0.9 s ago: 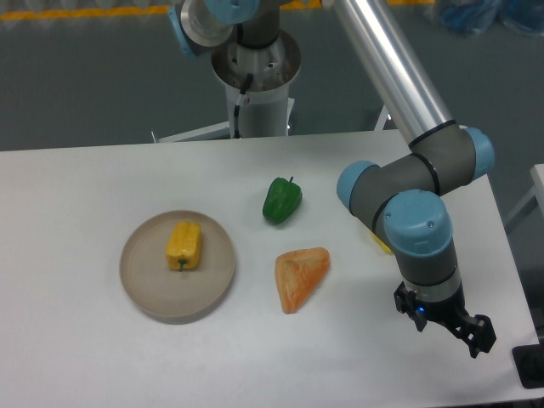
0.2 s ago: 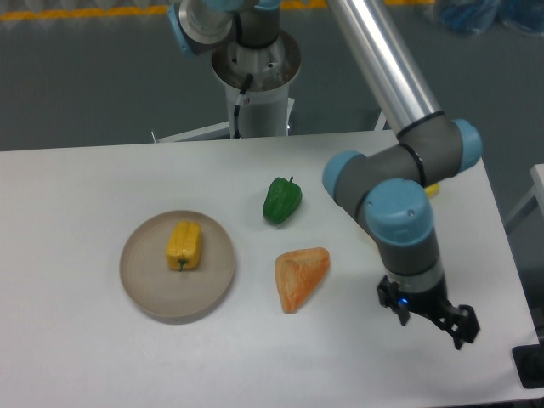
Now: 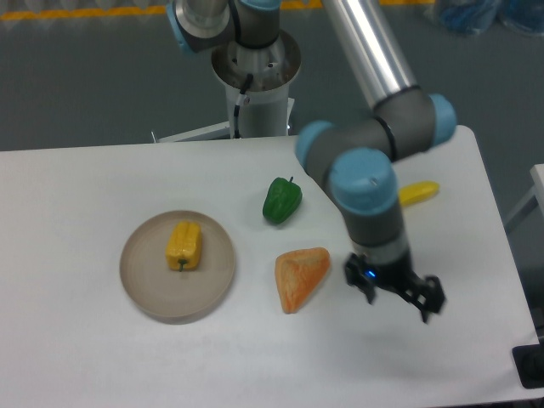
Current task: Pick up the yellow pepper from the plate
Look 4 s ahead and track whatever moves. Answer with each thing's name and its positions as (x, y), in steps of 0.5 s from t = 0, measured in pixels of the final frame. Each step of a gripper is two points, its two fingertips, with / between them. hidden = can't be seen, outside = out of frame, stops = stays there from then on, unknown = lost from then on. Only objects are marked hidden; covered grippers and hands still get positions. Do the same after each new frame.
yellow bell pepper: (184, 246) (184, 246) (184, 246) (184, 246) (184, 246) (187, 247) (192, 249) (242, 242) (318, 229)
gripper: (433, 320)/(382, 302) (320, 255)/(271, 247) (237, 230)/(191, 223) (211, 240)/(169, 229) (198, 241)/(157, 229) (203, 248)/(165, 237) (194, 247)/(181, 243) (250, 240)/(236, 236) (353, 224)/(339, 219)

